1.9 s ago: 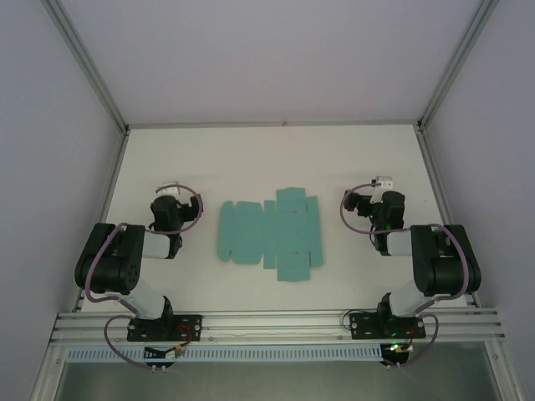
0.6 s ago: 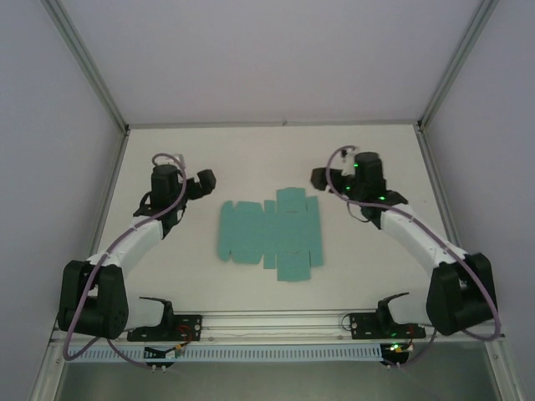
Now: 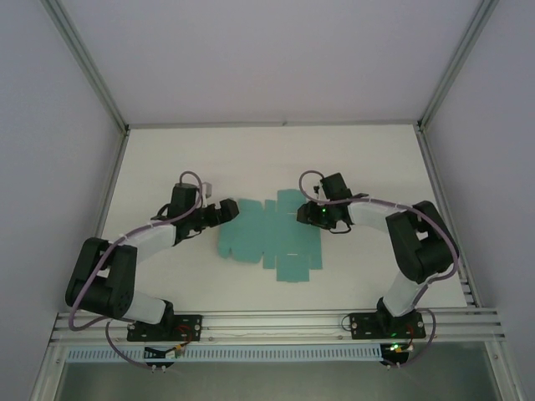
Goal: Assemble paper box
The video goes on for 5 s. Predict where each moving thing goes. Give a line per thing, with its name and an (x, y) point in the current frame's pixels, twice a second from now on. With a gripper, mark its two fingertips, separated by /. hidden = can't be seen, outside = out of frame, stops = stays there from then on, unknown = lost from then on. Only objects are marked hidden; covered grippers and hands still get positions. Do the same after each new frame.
teal paper box: (273, 233) (273, 229) (274, 212) (275, 179) (275, 183) (271, 203) (264, 222) (259, 230) (258, 225) (257, 221) (257, 219)
robot's left gripper: (218, 212)/(238, 207) (237, 216)/(241, 215) (237, 196)/(238, 196) (231, 171)/(231, 171) (230, 172)/(231, 172) (193, 195)/(218, 187) (209, 192)/(232, 184) (239, 166)/(260, 159) (253, 183)/(268, 179) (262, 180)/(274, 177) (214, 188)/(240, 184)
robot's right gripper: (300, 216)/(311, 219) (299, 212)/(310, 214) (315, 193)/(332, 197) (323, 193)/(331, 194) (324, 192)/(324, 192) (312, 200)/(312, 200) (294, 194)/(294, 194) (289, 197)/(289, 197) (290, 193)/(290, 193) (289, 192)/(289, 192) (291, 189)/(291, 189)

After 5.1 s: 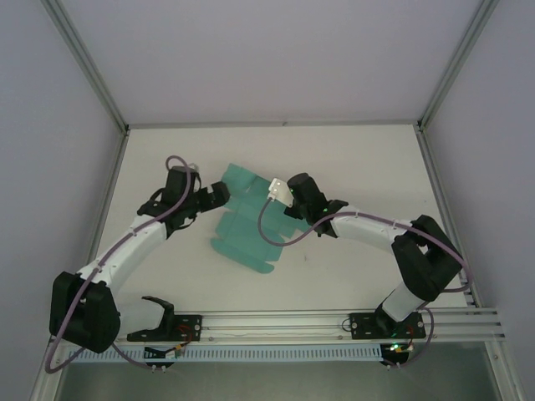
teal paper box: (257, 219) (256, 216) (255, 216) (256, 220) (259, 218) (265, 215) (267, 211) (267, 210) (268, 211) stops
robot's left gripper: (196, 196)/(223, 188) (189, 213)/(216, 206) (211, 202)/(237, 198) (221, 207)/(247, 208) (216, 195)/(244, 196) (178, 191)/(206, 181) (183, 196)/(209, 186) (179, 187)/(205, 178) (205, 184)/(222, 181) (234, 195)/(245, 195) (238, 196)/(249, 199)
robot's right gripper: (292, 190)/(292, 190) (291, 188)/(291, 188) (290, 190)/(290, 190) (287, 191)/(287, 191) (288, 187)/(288, 187) (283, 180)/(283, 180) (282, 178)/(282, 178) (282, 179)/(282, 179) stops

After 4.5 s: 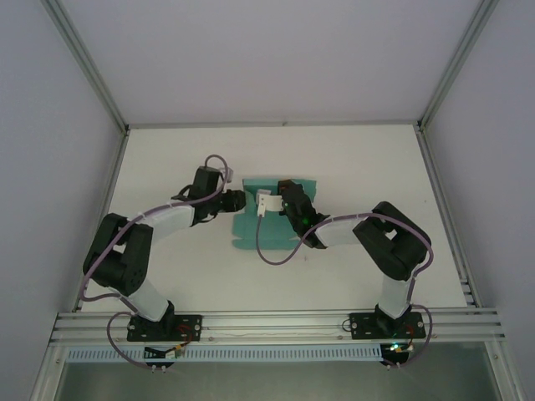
teal paper box: (270, 213) (272, 213) (272, 214) (272, 215) (273, 218) (277, 224) (280, 225) (280, 224) (278, 221) (274, 217) (272, 213)
robot's left gripper: (234, 195)/(245, 195) (238, 196)/(249, 199) (239, 200)/(249, 203) (247, 197)/(254, 200) (254, 195)/(254, 195) (261, 200)/(262, 200) (264, 201)/(264, 202) (261, 200)/(265, 202) (264, 195)/(264, 195) (254, 191)/(256, 191) (250, 192)/(252, 192)
robot's right gripper: (283, 180)/(283, 180) (284, 182)/(284, 182) (285, 182)/(285, 182) (284, 187)/(284, 187) (284, 203)/(289, 186) (286, 175)/(307, 160) (276, 195)/(292, 183) (274, 198)/(289, 185) (273, 196)/(288, 183) (296, 188)/(322, 178) (303, 193)/(331, 188)

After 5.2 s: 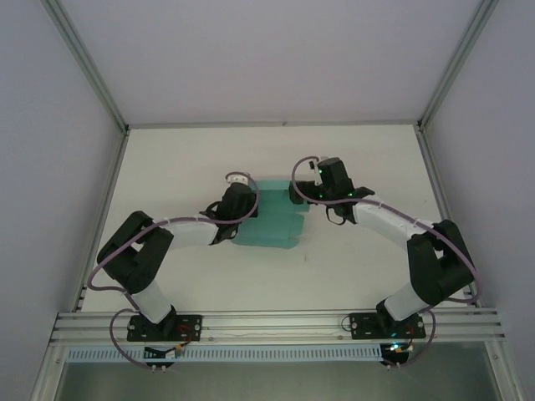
teal paper box: (272, 212) (275, 206) (272, 206) (271, 208) (269, 210) (270, 210) (270, 210) (269, 212) (268, 211) (270, 205) (274, 201)
robot's right gripper: (295, 187)/(321, 184) (294, 178)/(320, 179) (318, 197)/(347, 199) (312, 199)/(340, 200) (288, 195)/(314, 191) (306, 192)/(335, 188) (337, 190)/(364, 191) (312, 203)/(328, 196) (290, 206)/(299, 198) (293, 187)/(296, 185) (298, 175)/(300, 175)

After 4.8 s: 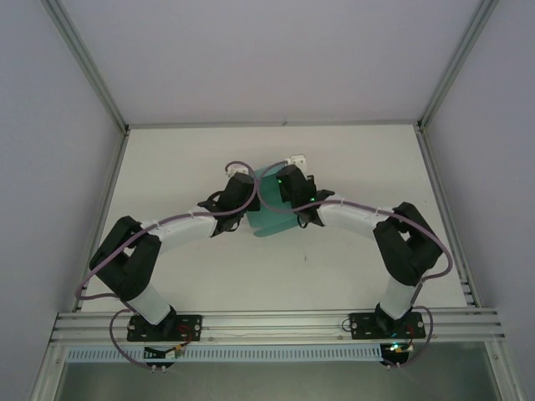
teal paper box: (273, 201) (276, 201) (280, 200) (282, 199) (281, 199) (274, 205) (256, 229) (262, 231) (267, 233) (272, 234) (272, 234)
robot's left gripper: (252, 188)/(254, 188) (255, 190)/(257, 190) (258, 189)/(259, 189) (260, 186)/(262, 185) (258, 187)/(259, 187) (256, 181)/(257, 181) (255, 201)/(256, 202) (256, 216)/(256, 218) (262, 208)/(262, 210) (266, 190)/(274, 218) (231, 150)/(261, 166)
robot's right gripper: (298, 176)/(299, 176) (298, 176)/(303, 175) (304, 174)/(305, 174) (309, 173)/(310, 173) (301, 178)/(310, 177) (291, 181)/(319, 171) (339, 192)/(372, 194) (342, 197)/(375, 199) (347, 199)/(379, 203) (345, 203)/(376, 206) (303, 211)/(324, 198)

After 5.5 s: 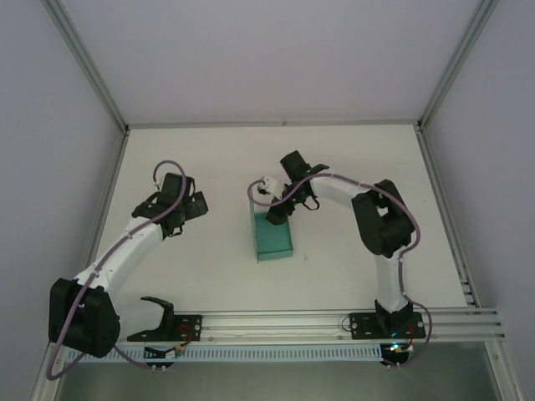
teal paper box: (272, 234) (271, 214) (274, 209) (277, 212) (277, 211) (279, 210) (280, 205) (283, 197) (285, 189) (280, 197) (276, 203)
robot's left gripper: (167, 207)/(197, 198) (163, 206)/(194, 196) (169, 204)/(199, 195) (216, 182)/(240, 190) (248, 182)/(259, 197) (250, 191)/(253, 196) (256, 189)/(257, 189) (268, 173)/(268, 173) (269, 174)/(269, 174) (264, 188)/(266, 188) (248, 187)/(273, 190)
robot's right gripper: (269, 217)/(274, 202) (283, 208)/(287, 206) (297, 229)/(301, 229) (285, 209)/(314, 205) (297, 191)/(318, 174) (303, 190)/(307, 184) (307, 187)/(307, 186) (308, 175)/(309, 175) (306, 174)/(307, 174) (304, 187)/(304, 187) (300, 192)/(300, 192)

